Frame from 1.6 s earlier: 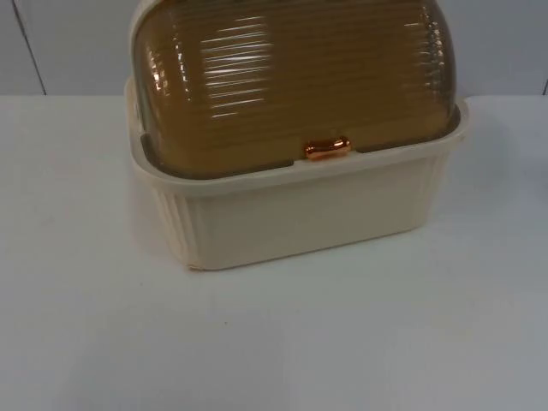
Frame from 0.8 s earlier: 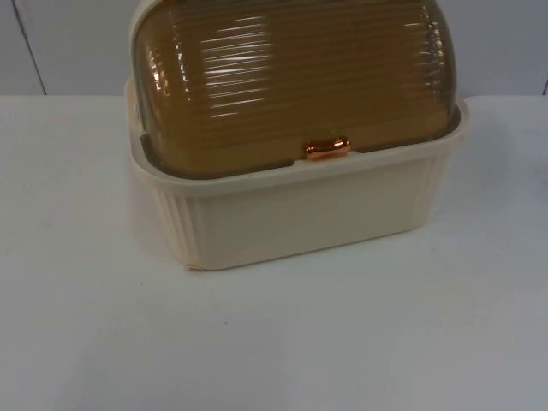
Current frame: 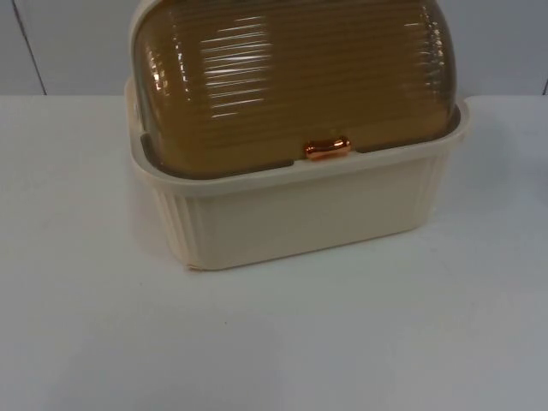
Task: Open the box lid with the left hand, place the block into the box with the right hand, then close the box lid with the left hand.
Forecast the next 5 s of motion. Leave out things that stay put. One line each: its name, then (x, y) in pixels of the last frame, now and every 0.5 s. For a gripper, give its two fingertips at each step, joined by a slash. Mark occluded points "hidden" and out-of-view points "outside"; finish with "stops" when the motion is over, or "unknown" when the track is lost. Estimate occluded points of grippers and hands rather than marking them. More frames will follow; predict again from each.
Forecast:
left gripper: outside outside outside outside outside outside outside outside (367, 176)/(339, 21) (355, 205)/(344, 64) (356, 193)/(344, 67)

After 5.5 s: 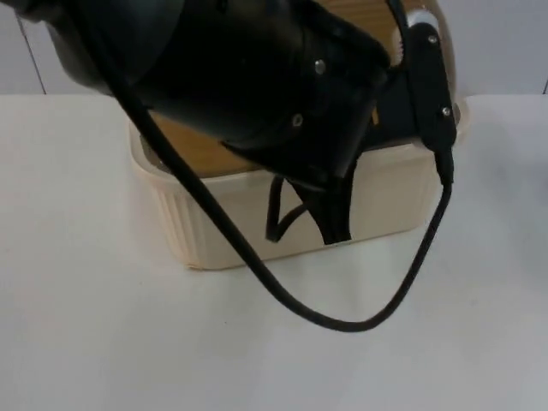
translucent amber box lid with copper handle: (295, 81) (295, 81) (295, 81) (295, 81) (295, 81) (295, 81) (295, 80) (295, 79) (293, 51) (290, 22) (287, 15)
left gripper: (324, 141)/(323, 133) (320, 145)/(318, 137) (316, 149)/(312, 141) (315, 154)/(312, 147) (320, 163)/(319, 156) (323, 163)/(323, 156) (324, 158)/(324, 150) (322, 155)/(322, 147) (325, 106)/(325, 98) (307, 39)/(305, 32) (281, 7)/(278, 1)

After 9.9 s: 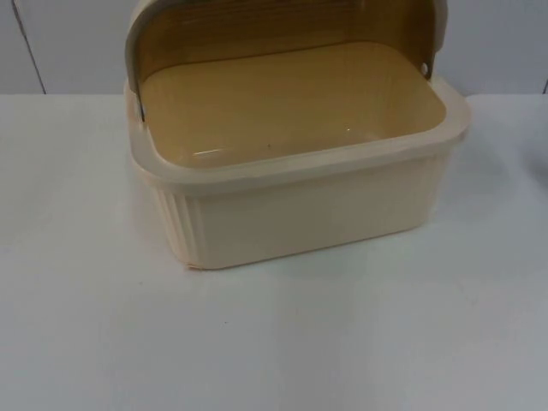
red block: hidden hidden hidden hidden hidden hidden hidden (366, 65) (361, 79) (356, 94) (330, 160)
right gripper: outside outside outside outside outside outside outside (342, 61)/(358, 50) (334, 76)/(351, 63) (325, 90)/(344, 77) (330, 113)/(315, 88)

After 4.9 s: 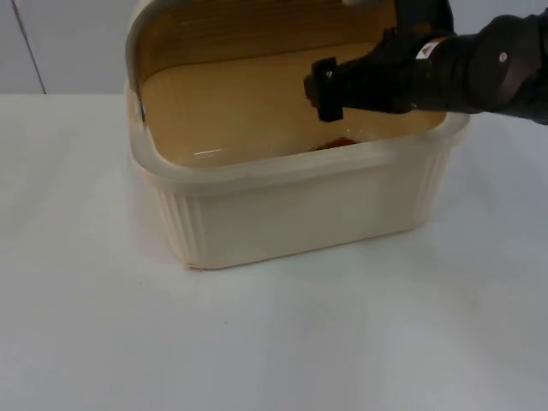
red block: (336, 159) (307, 164) (290, 166) stops
right gripper: (328, 107)/(310, 86) (336, 138)/(337, 95) (376, 169)/(389, 111) outside outside outside outside outside outside outside outside

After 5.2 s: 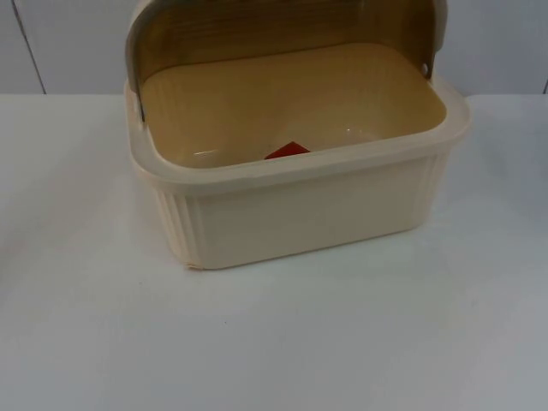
translucent amber box lid with copper handle: (286, 21) (286, 21) (286, 21) (286, 20) (287, 19) (287, 17) (290, 15) (292, 43) (295, 81) stops
left gripper: outside outside outside outside outside outside (308, 14)/(318, 8) (316, 31)/(325, 23) (301, 46)/(305, 38) outside outside

